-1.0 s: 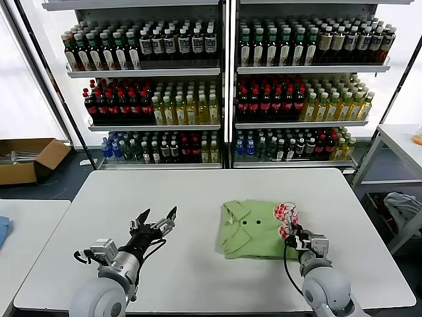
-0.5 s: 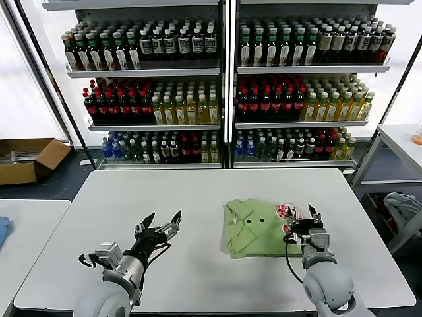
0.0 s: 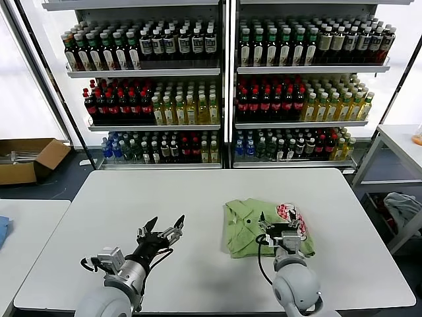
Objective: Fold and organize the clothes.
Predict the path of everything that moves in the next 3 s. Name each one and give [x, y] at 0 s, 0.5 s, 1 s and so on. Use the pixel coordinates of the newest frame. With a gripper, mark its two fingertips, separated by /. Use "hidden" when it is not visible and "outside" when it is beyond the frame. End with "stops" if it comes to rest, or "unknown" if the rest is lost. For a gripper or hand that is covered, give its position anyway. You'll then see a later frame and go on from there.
robot's left gripper: [159, 218]/[184, 217] [158, 221]/[183, 220] [160, 223]/[185, 222] [155, 217]/[181, 216] [137, 208]/[165, 206] [123, 205]/[152, 203] [122, 204]/[150, 202]
robot's right gripper: [291, 211]/[264, 212] [281, 217]/[257, 215] [282, 212]/[257, 210] [307, 203]/[280, 200] [324, 205]/[294, 203] [336, 208]/[305, 208] [350, 209]/[318, 209]

